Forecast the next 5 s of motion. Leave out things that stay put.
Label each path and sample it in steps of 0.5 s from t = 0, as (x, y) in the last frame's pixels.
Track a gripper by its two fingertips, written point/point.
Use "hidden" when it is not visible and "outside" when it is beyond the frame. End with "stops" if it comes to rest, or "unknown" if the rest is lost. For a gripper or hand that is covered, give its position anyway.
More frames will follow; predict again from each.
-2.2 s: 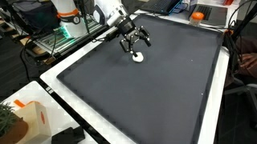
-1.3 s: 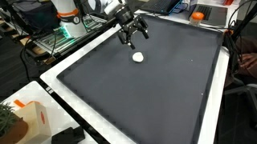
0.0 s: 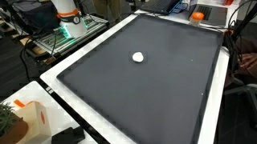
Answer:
white dough lump: (138, 57) (138, 57) (138, 57) (138, 57) (138, 57) (138, 57) (138, 57) (139, 57) (139, 57) (140, 55) (141, 52)
gripper: (134, 11)/(142, 3) outside (132, 17)/(147, 11) (123, 38)/(139, 37) (124, 43)/(140, 43) (128, 47)/(142, 47) (134, 52)/(146, 52) (134, 58)/(144, 58) (139, 57)/(142, 57) (142, 53)/(143, 52) (142, 52)/(143, 52)

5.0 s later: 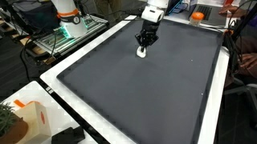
gripper: (142, 52)/(143, 52) (138, 52)/(146, 51) (138, 48)/(151, 47) (139, 38)/(153, 33) (137, 29)/(152, 23) (136, 22)/(150, 19) (140, 26)/(151, 20) (139, 33)/(150, 28) (141, 42)/(152, 37) (143, 49)/(155, 43) (144, 49)/(155, 44)

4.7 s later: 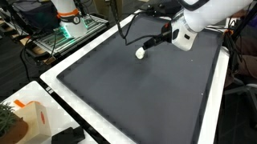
gripper: (143, 49)/(155, 44) (143, 50)/(155, 45) (140, 54)/(151, 49) (139, 54)/(150, 49) (142, 55)/(153, 49) (143, 56)/(154, 50) (143, 58)/(153, 51) (144, 57)/(154, 51) (147, 56)/(158, 49) (147, 54)/(158, 47) (142, 55)/(154, 48)

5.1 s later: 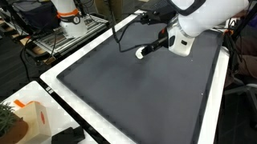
gripper: (142, 55)/(154, 48) (142, 59)/(154, 52) (144, 57)/(157, 49) (144, 56)/(157, 49) (142, 53)/(155, 46) (139, 49)/(153, 41) (141, 50)/(154, 42) (138, 52)/(152, 45) (136, 49)/(149, 42) (135, 50)/(149, 43) (134, 52)/(148, 45)

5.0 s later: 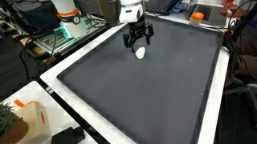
gripper: (134, 52)/(148, 45) (134, 49)/(147, 41) (134, 49)/(147, 40) (132, 43)/(144, 33) (138, 39)/(149, 30) (137, 41)/(148, 32) (137, 46)/(147, 37) (137, 47)/(148, 38) (139, 47)/(149, 38) stops

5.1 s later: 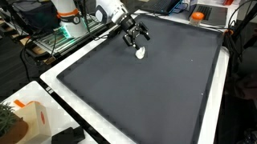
gripper: (140, 49)/(149, 40) (143, 47)/(151, 37) (139, 42)/(149, 33) (124, 49)/(135, 41) (122, 50)/(133, 42) (130, 19)/(142, 13) (129, 19)/(142, 13) (129, 30)/(140, 30) (138, 37)/(145, 38) (139, 40)/(146, 40) (141, 47)/(146, 47)

